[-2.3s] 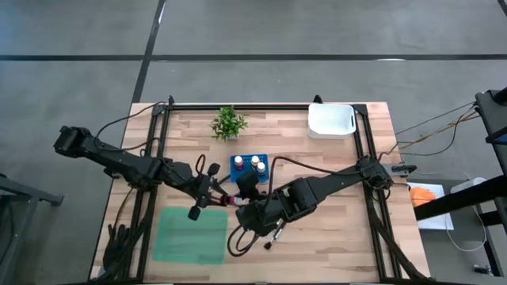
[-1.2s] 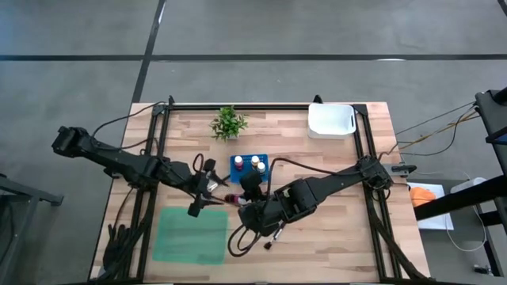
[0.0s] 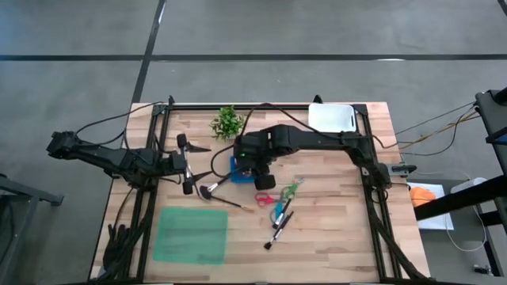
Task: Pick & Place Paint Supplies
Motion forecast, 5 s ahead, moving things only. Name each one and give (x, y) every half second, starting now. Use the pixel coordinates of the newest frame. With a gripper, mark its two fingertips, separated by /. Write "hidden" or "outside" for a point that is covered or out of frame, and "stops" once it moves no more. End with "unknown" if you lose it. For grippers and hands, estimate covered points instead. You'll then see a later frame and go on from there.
robot's left gripper: (211, 150)/(214, 171) (211, 150)/(214, 171) (212, 151)/(214, 172) (212, 151)/(214, 172) (212, 152)/(214, 173) (212, 152)/(214, 173) (213, 152)/(215, 173) (229, 173)/(227, 192) (242, 191)/(240, 206) (249, 201)/(247, 215) (252, 204)/(252, 219)
robot's right gripper: (252, 171)/(251, 165) (251, 170)/(250, 165) (251, 169)/(249, 164) (250, 170)/(248, 165) (249, 172)/(248, 167) (250, 173)/(246, 161) (251, 182)/(248, 168) (277, 220)/(274, 205) (291, 237)/(291, 221) (301, 234)/(301, 219) (303, 238)/(302, 223)

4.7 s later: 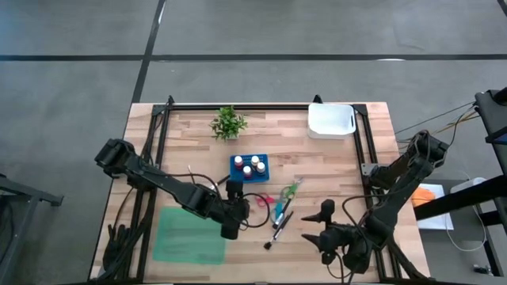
robot's left gripper: (249, 201)/(247, 216) (252, 204)/(252, 219) (255, 201)/(255, 212) (253, 201)/(253, 211) (251, 203)/(250, 213) (253, 204)/(252, 213) (251, 204)/(251, 210) (251, 207)/(251, 208) (267, 209)/(267, 209) (260, 210)/(260, 210) (230, 228)/(230, 228)

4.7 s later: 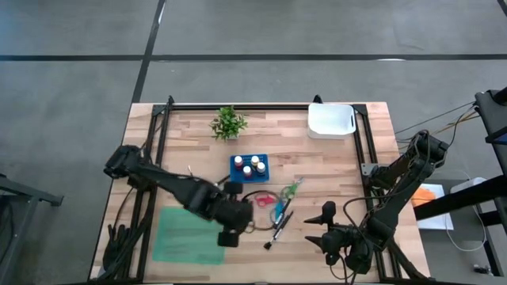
robot's left gripper: (245, 215)/(245, 215) (221, 224)/(221, 224) (212, 222)/(213, 229) (211, 185)/(214, 193) (196, 159)/(202, 164) (184, 164)/(189, 167) (186, 165)/(191, 167) (187, 166)/(192, 167) (191, 165)/(192, 165) (201, 159)/(201, 159) (209, 164)/(209, 164)

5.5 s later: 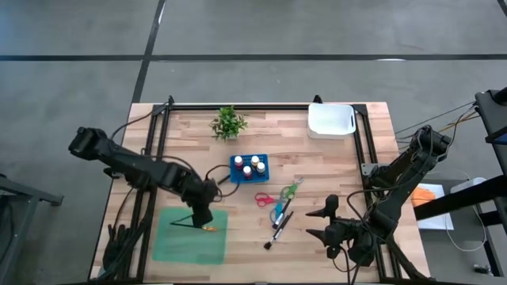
black fan brush: (214, 187) (214, 187) (214, 187) (214, 187) (214, 187) (214, 187) (213, 185) (206, 185) (200, 214) (197, 224) (196, 229)
robot's left gripper: (208, 208)/(208, 208) (202, 213)/(203, 216) (208, 198)/(210, 204) (201, 179)/(204, 184) (199, 185)/(201, 190) (202, 189)/(204, 193) (200, 187)/(200, 187) (194, 187)/(194, 187) (188, 219)/(188, 219) (180, 234)/(180, 234) (183, 236)/(184, 243)

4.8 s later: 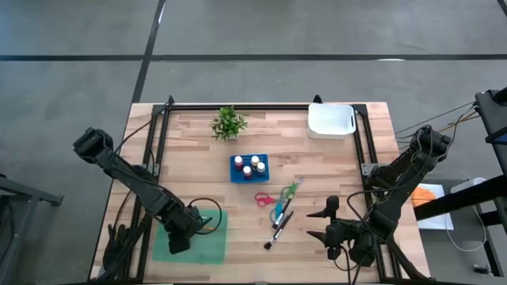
robot's left gripper: (179, 232)/(180, 237) (203, 239)/(204, 245) (227, 241)/(225, 248) (231, 238)/(228, 246) (230, 237)/(227, 245) (229, 237)/(227, 245) (229, 237)/(227, 245) (229, 237)/(227, 245) (233, 230)/(231, 238) (251, 241)/(249, 249) (263, 234)/(261, 250)
robot's right gripper: (307, 231)/(306, 216) (306, 231)/(306, 216) (309, 239)/(307, 224) (295, 250)/(288, 238) (282, 254)/(274, 242) (270, 255)/(261, 245) (265, 243)/(264, 242) (262, 241)/(262, 241) (262, 252)/(262, 252) (267, 257)/(267, 257) (266, 255)/(266, 255)

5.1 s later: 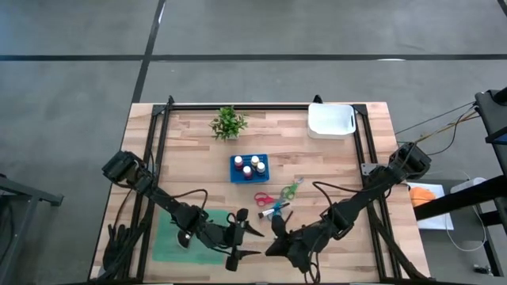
robot's left gripper: (264, 236)/(261, 253) (266, 238)/(263, 254) (268, 239)/(266, 251) (267, 248)/(267, 249) (262, 248)/(262, 248) (259, 248)/(256, 258) (250, 249)/(247, 260) stops
robot's right gripper: (265, 254)/(265, 254) (263, 253)/(263, 253) (261, 250)/(261, 250) (261, 250)/(261, 250) (276, 244)/(276, 244) (281, 244)/(281, 239) (280, 249)/(279, 240) (278, 255)/(278, 246) (279, 251)/(279, 251) (283, 252)/(283, 252) (293, 257)/(292, 254)

